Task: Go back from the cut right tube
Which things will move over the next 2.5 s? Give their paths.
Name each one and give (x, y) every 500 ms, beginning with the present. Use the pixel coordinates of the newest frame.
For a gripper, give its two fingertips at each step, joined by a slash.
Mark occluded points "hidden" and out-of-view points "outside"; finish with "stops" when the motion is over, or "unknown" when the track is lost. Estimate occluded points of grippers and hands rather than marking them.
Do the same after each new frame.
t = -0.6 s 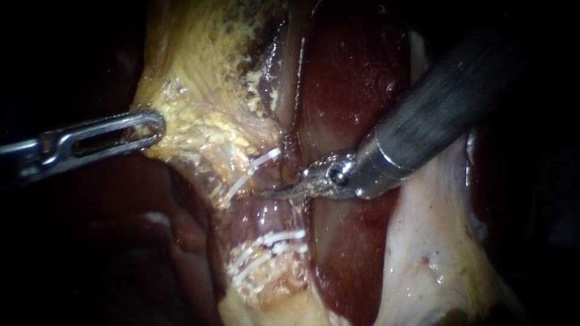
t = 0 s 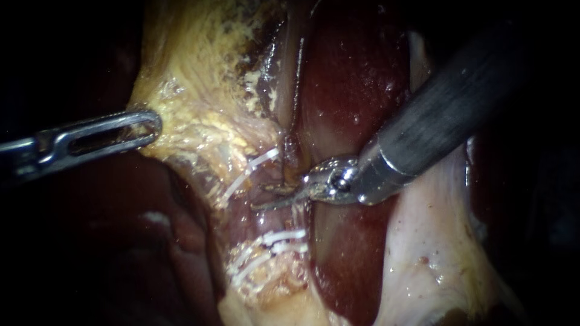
yellowish gallbladder with clipped duct: (220, 113) (218, 112) (217, 112) (235, 114) (252, 116) (269, 118)
left gripper (fenestrated forceps): (159, 118)/(161, 126) (156, 116)/(158, 124) (155, 114)/(157, 122) (190, 117)/(192, 125) (224, 119)/(226, 128) (259, 121)/(261, 130)
right gripper (surgical scissors): (262, 187)/(251, 208) (273, 195)/(260, 222) (295, 208)/(306, 254) (313, 192)/(323, 240) (331, 176)/(340, 226) (349, 160)/(357, 213)

